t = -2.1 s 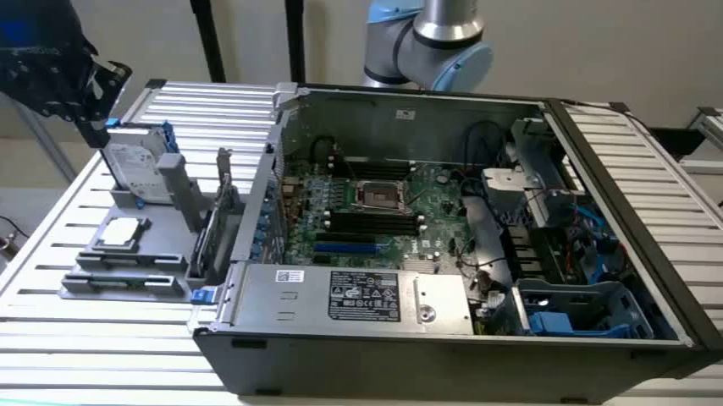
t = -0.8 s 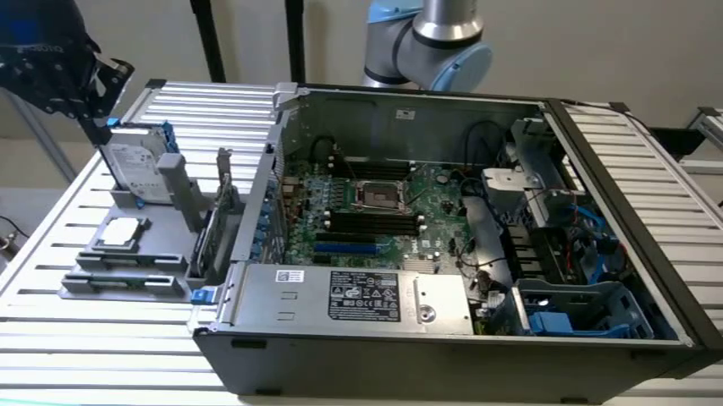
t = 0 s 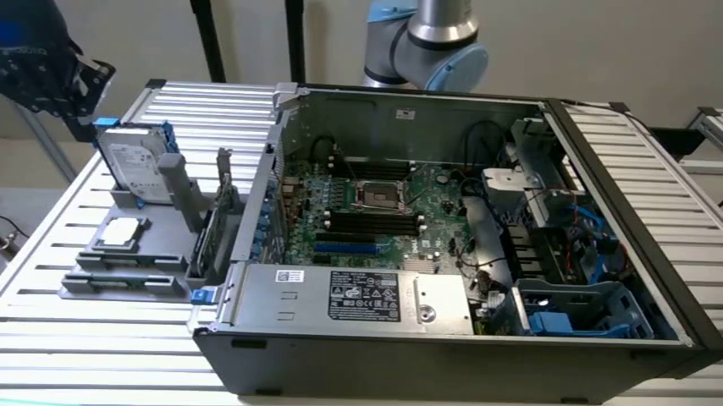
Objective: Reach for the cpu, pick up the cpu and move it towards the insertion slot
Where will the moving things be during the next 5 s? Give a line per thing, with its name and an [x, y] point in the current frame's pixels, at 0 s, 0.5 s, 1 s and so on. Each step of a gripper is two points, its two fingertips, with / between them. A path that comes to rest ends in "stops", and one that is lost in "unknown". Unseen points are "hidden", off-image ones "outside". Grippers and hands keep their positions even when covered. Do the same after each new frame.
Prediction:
black two-finger gripper: [82, 141]/[90, 140] [73, 142]/[81, 141] [66, 143]/[75, 142] [62, 143]/[79, 142] [58, 142]/[83, 142] [54, 141]/[87, 142] [51, 142]/[91, 143] [52, 147]/[95, 148] [52, 152]/[99, 154] [53, 157]/[102, 159] [55, 163]/[106, 165]

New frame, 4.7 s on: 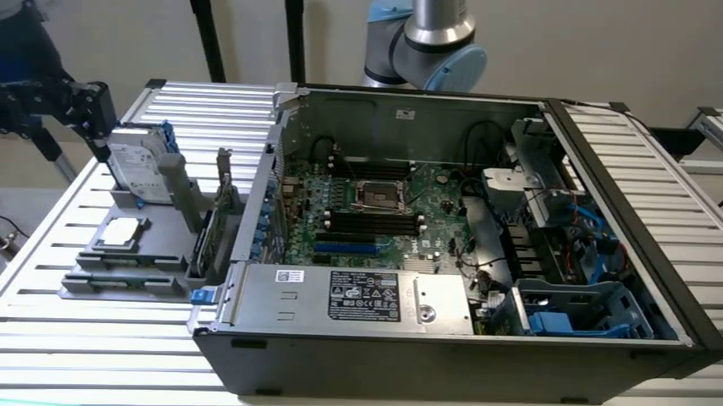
black two-finger gripper: [53, 159]/[104, 161] [56, 166]/[107, 168] [60, 173]/[110, 175] [63, 180]/[113, 182] [66, 186]/[116, 188] [69, 192]/[118, 193] [73, 197]/[121, 198] [77, 202]/[123, 203] [80, 206]/[125, 207] [83, 209]/[128, 211] [85, 213]/[129, 215]

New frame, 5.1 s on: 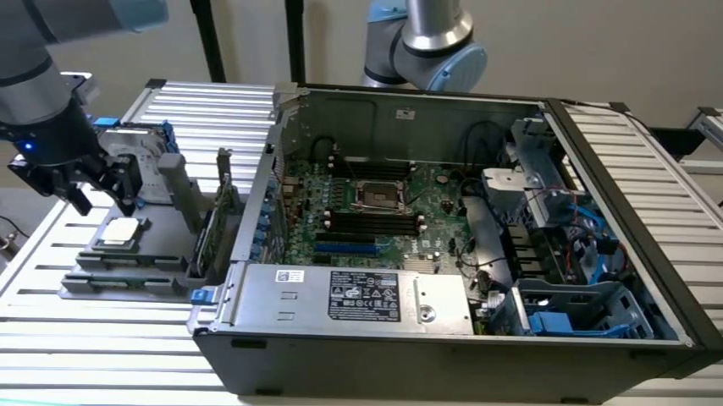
black two-finger gripper: [85, 214]/[129, 215] [86, 218]/[129, 219] [88, 222]/[130, 223] [90, 226]/[133, 227] [94, 229]/[136, 230] [96, 231]/[138, 232] stops

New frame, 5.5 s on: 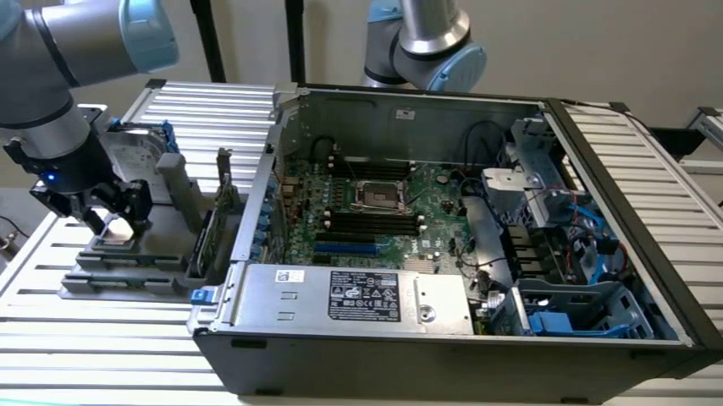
silver square CPU: [120, 231] [120, 231] [120, 231] [120, 231] [120, 231] [119, 230] [114, 224] [108, 217] [103, 205] [97, 194] [92, 183]
black two-finger gripper: [99, 235]/[140, 235] [103, 236]/[138, 236] [105, 236]/[138, 236] [105, 236]/[138, 236] [105, 236]/[138, 236] [103, 234]/[137, 235] [99, 228]/[133, 229] [94, 220]/[128, 221] [87, 208]/[123, 209] [80, 197]/[118, 198] [73, 185]/[113, 186]

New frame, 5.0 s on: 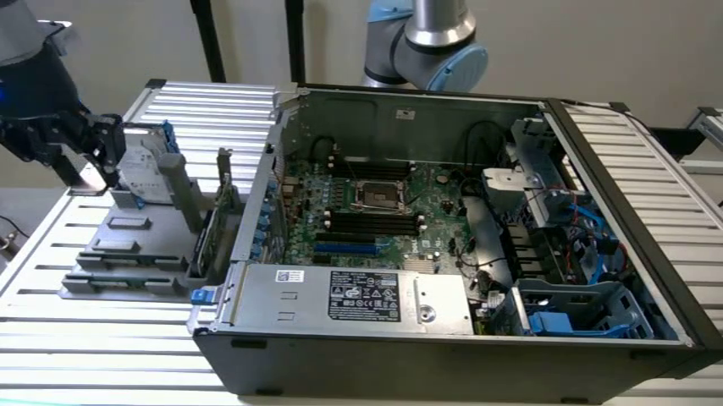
silver square CPU: [92, 183] [104, 173] [116, 163] [128, 154] [142, 147] [158, 144] [179, 142] [199, 139] [218, 137] [238, 136] [258, 135]
black two-finger gripper: [73, 185]/[113, 186] [85, 175]/[126, 176] [97, 166]/[138, 167] [109, 156]/[151, 157] [122, 149]/[165, 150] [138, 147]/[181, 148] [158, 144]/[201, 145] [179, 141]/[222, 143] [198, 139]/[241, 142] [217, 138]/[260, 141] [236, 138]/[279, 140]

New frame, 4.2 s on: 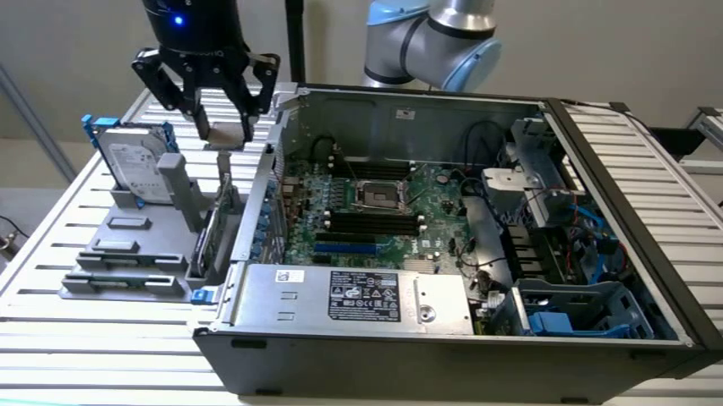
silver square CPU: [226, 136] [246, 135] [265, 134] [285, 135] [304, 136] [324, 138] [343, 139] [357, 138] [365, 134] [373, 130] [380, 126]
black two-finger gripper: [206, 139]/[249, 141] [225, 138]/[268, 140] [244, 138]/[287, 140] [263, 138]/[306, 140] [283, 139]/[326, 142] [303, 142]/[345, 144] [322, 144]/[363, 146] [337, 143]/[377, 145] [346, 138]/[385, 140] [355, 134]/[393, 136] [362, 129]/[399, 131]

